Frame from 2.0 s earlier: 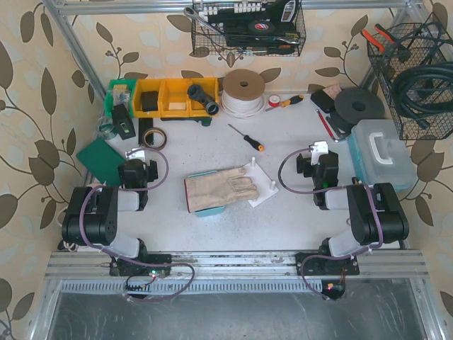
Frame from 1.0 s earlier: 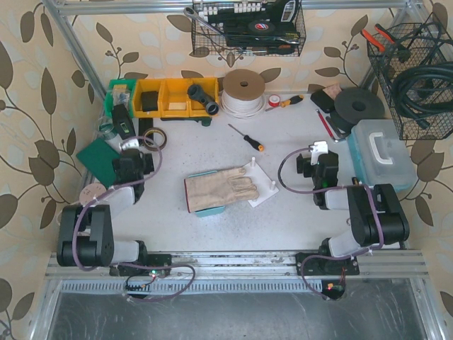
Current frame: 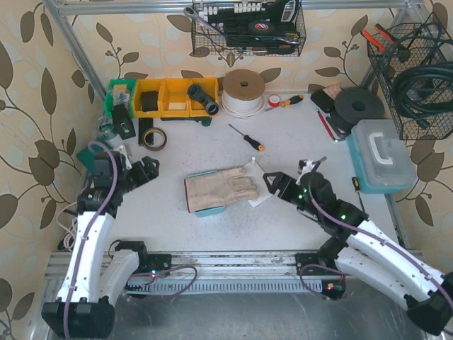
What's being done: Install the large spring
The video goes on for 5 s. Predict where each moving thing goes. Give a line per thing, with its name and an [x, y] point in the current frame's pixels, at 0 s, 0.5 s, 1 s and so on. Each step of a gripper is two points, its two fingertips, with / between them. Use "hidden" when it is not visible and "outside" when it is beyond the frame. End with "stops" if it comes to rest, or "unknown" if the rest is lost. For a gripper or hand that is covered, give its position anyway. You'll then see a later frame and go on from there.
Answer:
beige work glove: [219, 188] [219, 188] [219, 188] [219, 188] [216, 180] [195, 138] [176, 133] [181, 136] [180, 146] stops
robot's left gripper: [138, 174]/[158, 162] [160, 192]/[176, 181] [162, 189]/[176, 179] [162, 188]/[177, 178] [162, 188]/[176, 178] [157, 189]/[171, 177] [151, 188]/[166, 175] [153, 181]/[170, 169] [156, 177]/[173, 166] [159, 178]/[176, 167] [180, 178]/[198, 173]
robot's right gripper: [265, 175]/[283, 184] [235, 201]/[255, 208] [228, 196]/[246, 209] [221, 189]/[234, 200] [227, 185]/[228, 186] [210, 142]/[212, 143] [182, 130]/[184, 129] [188, 125]/[190, 125] [183, 140]/[201, 134] [195, 134]/[214, 127] [229, 166]/[252, 159]

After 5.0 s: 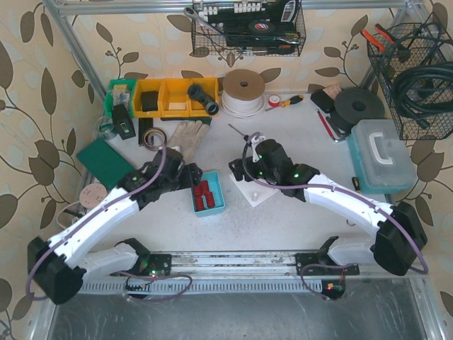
large red spring: [210, 200] [210, 200] [210, 200] [210, 200] [210, 200] [212, 199] [212, 199] [211, 189] [201, 171] [205, 168] [211, 167]
red coil spring: [205, 187] [205, 187] hidden hidden hidden hidden hidden hidden [214, 186] stops
robot's left gripper: [182, 177]/[202, 173] [200, 183]/[216, 181] [202, 195]/[214, 192] [203, 200]/[214, 197] [205, 200]/[216, 197] [207, 199]/[219, 196] [208, 197]/[215, 196] [206, 184]/[214, 182] [193, 168]/[198, 163] [203, 165]/[206, 158] [211, 166]/[213, 159]
robot's right gripper: [230, 164]/[253, 158] [249, 151]/[273, 152] [256, 144]/[279, 148] [255, 144]/[278, 149] [255, 145]/[277, 149] [255, 145]/[277, 149] [255, 145]/[278, 149] [251, 147]/[271, 149] [240, 162]/[253, 160] [218, 175]/[231, 167] [215, 174]/[228, 167]

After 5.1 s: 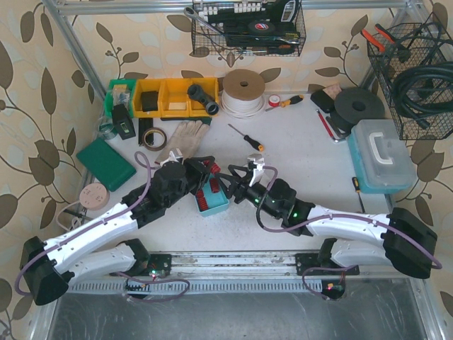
large red spring: [212, 166] [214, 167] [214, 166] [215, 166] [216, 166] [219, 164] stops
robot's left gripper: [211, 165]/[213, 159] [212, 166]/[214, 159] [212, 164]/[215, 158] [213, 165]/[216, 159] [212, 167]/[216, 158] [210, 164]/[215, 149] [210, 166]/[215, 153] [211, 167]/[215, 156] [216, 163]/[219, 154] stops
robot's right gripper: [217, 174]/[229, 168] [213, 171]/[227, 165] [212, 172]/[224, 166] [213, 169]/[219, 167] [213, 170]/[219, 167] [218, 168]/[223, 165] [217, 170]/[222, 167] [219, 168]/[223, 165] [219, 167]/[224, 164] [220, 168]/[225, 165] [218, 174]/[232, 164]

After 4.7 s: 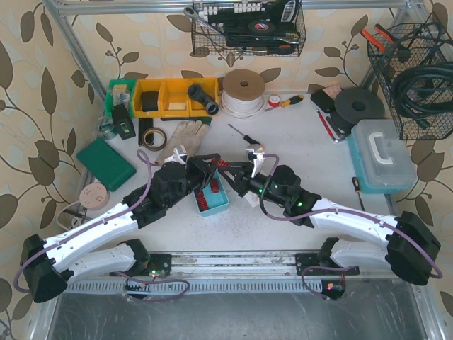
large red spring: [222, 164] [223, 164] [225, 164] [228, 164] [232, 162] [233, 162] [234, 162] [234, 162] [234, 163] [233, 162] [237, 158]
robot's left gripper: [216, 162]/[218, 156] [217, 164]/[219, 158] [219, 164]/[222, 158] [223, 161]/[225, 155] [226, 159]/[228, 152] [228, 159]/[230, 153] [228, 159]/[230, 153] [227, 161]/[230, 154] [228, 161]/[230, 155] [227, 161]/[229, 154] [199, 171]/[213, 158]
robot's right gripper: [220, 168]/[225, 165] [219, 175]/[231, 165] [227, 171]/[239, 160] [228, 171]/[237, 163] [229, 171]/[237, 165] [230, 170]/[238, 164] [231, 168]/[238, 163] [231, 167]/[237, 162] [230, 166]/[235, 162] [230, 164]/[235, 161] [232, 158]/[239, 156]

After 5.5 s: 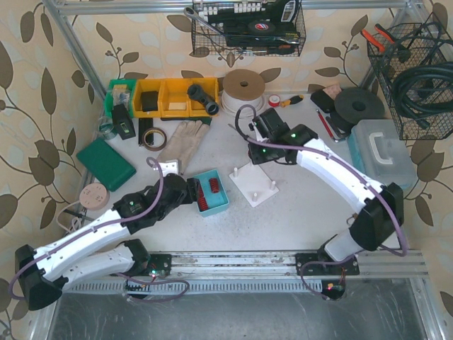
robot's left gripper: [179, 184]/[199, 182] [176, 185]/[197, 184] [177, 182]/[200, 180] [178, 183]/[202, 182] [179, 183]/[203, 182] [180, 182]/[204, 181] [180, 182]/[204, 181] [181, 182]/[205, 181] [188, 178]/[209, 177] [207, 187]/[217, 184] [208, 193]/[217, 190]
robot's right gripper: [251, 155]/[258, 154] [250, 151]/[258, 149] [251, 153]/[258, 151] [254, 157]/[261, 155] [251, 158]/[258, 157] [253, 163]/[259, 161] [256, 161]/[262, 159] [248, 159]/[269, 156] [266, 136]/[294, 139] [278, 134]/[303, 143] [273, 132]/[296, 140]

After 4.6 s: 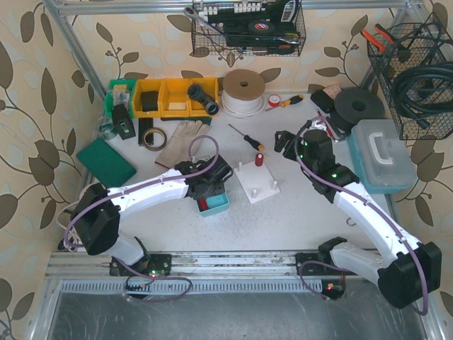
red coil spring: hidden hidden hidden hidden hidden hidden [219, 178] [230, 182] [240, 189] [244, 192] [246, 194]
robot's left gripper: [208, 190]/[218, 187] [206, 192]/[215, 189] [210, 188]/[219, 184] [207, 193]/[216, 189] [212, 190]/[219, 188] [210, 192]/[217, 190] [214, 184]/[221, 184] [226, 185]/[232, 187] [238, 192]/[242, 194] [241, 194]/[244, 197] [242, 197]/[245, 199]
robot's right gripper: [278, 134]/[301, 143] [272, 131]/[296, 140] [270, 132]/[292, 139] [269, 132]/[292, 139] [269, 132]/[293, 138] [267, 133]/[290, 139] [253, 133]/[272, 139] [242, 157]/[253, 168] [243, 175]/[253, 187] [242, 179]/[251, 189] [245, 184]/[252, 192]

